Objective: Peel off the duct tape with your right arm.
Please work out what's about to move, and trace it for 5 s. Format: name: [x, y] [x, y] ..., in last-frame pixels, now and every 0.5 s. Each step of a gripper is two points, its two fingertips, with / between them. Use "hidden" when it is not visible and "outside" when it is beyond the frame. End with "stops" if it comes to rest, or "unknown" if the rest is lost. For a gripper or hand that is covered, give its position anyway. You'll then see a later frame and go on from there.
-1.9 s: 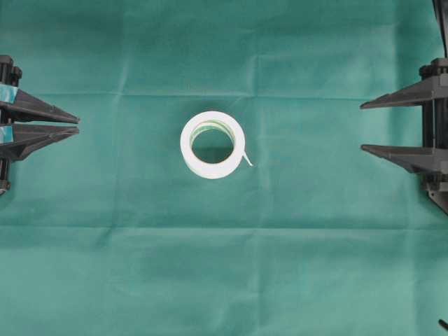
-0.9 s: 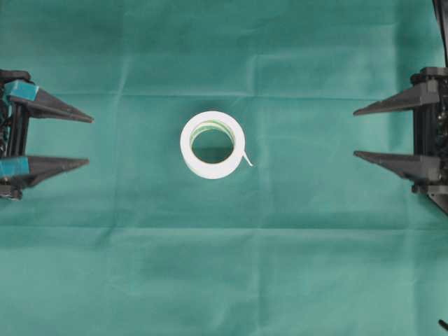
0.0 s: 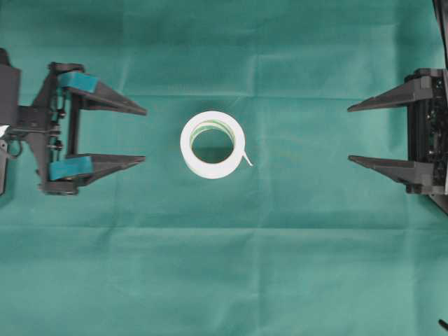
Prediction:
white duct tape roll: [213, 145] [213, 145] [213, 145] [213, 145] [213, 145] [213, 145] [213, 145] [212, 144] [208, 141] [201, 144] [202, 140]
left gripper: [147, 112]/[146, 159] [172, 117]/[170, 163] [197, 122]/[194, 167] [210, 122]/[198, 170] [214, 125]/[198, 173] [214, 131]/[198, 179] [214, 141]/[198, 186] [213, 145]/[200, 185] [211, 152]/[204, 174] [206, 159]/[200, 175] [205, 156]/[200, 173]
right gripper: [347, 110]/[348, 158] [347, 111]/[348, 158] [346, 111]/[347, 158] [346, 113]/[347, 159] [346, 115]/[347, 160] [347, 116]/[348, 162] [348, 117]/[349, 162] [349, 117]/[350, 162] stops

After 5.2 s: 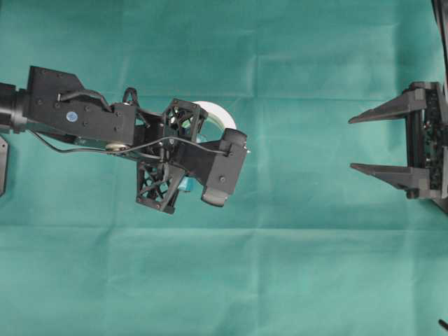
white duct tape roll: [204, 136] [206, 134] [207, 132] [207, 132] [207, 132] [207, 129] [208, 127] [207, 126] [206, 135] [206, 153] [211, 183]
left gripper: [206, 153]/[201, 170] [209, 151]/[203, 169] [209, 149]/[203, 167] [209, 149]/[203, 167] [209, 149]/[203, 167] [209, 148]/[203, 166] [210, 146]/[204, 164] [210, 145]/[203, 164] [207, 156]/[200, 174] [203, 177]/[195, 193] [198, 210]/[187, 222]
right gripper: [348, 122]/[350, 165] [338, 124]/[340, 167] [309, 125]/[310, 166] [272, 121]/[272, 162] [248, 116]/[248, 157] [243, 119]/[246, 148] [244, 126]/[245, 130] [243, 123]/[244, 128] [242, 125]/[243, 129] [241, 124]/[242, 128] [242, 115]/[242, 119]

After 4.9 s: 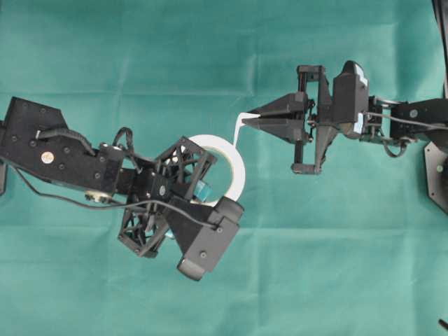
white duct tape roll: [209, 173] [220, 214] [222, 235] [228, 241] [234, 242] [239, 242] [240, 240] [243, 242] [242, 244] [236, 254] [230, 267]
left gripper: [198, 200]/[187, 213] [198, 239]/[186, 251] [201, 258]/[190, 269] [206, 263]/[196, 274] [212, 264]/[202, 275] [216, 264]/[206, 275] [217, 263]/[208, 274] [218, 264]/[208, 275] [217, 265]/[207, 276] [210, 274]/[201, 285] [202, 283]/[193, 295]
right gripper: [242, 118]/[242, 121] [242, 108]/[242, 111] [240, 105]/[240, 108] [232, 100]/[232, 103] [223, 94]/[223, 98] [215, 92]/[215, 95] [210, 93]/[210, 97] [209, 89]/[209, 93] [209, 83]/[209, 87] [217, 71]/[215, 79] [233, 43]/[224, 68]

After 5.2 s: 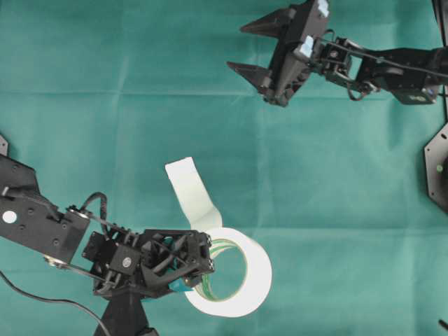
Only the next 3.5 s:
white duct tape roll: [227, 272] [225, 161] [205, 69] [191, 45] [205, 60] [220, 75] [240, 90] [253, 106]
left gripper: [199, 286]/[190, 298] [203, 176]/[193, 189] [189, 90]/[180, 106] [180, 68]/[176, 85] [198, 81]/[199, 99] [217, 94]/[221, 113] [237, 107]/[239, 126] [249, 123]/[249, 141]
right gripper: [240, 29]/[227, 63] [260, 44]/[250, 80] [267, 57]/[259, 95] [269, 60]/[259, 96] [273, 62]/[263, 98] [284, 64]/[274, 100] [312, 63]/[302, 102] [320, 66]/[309, 104]

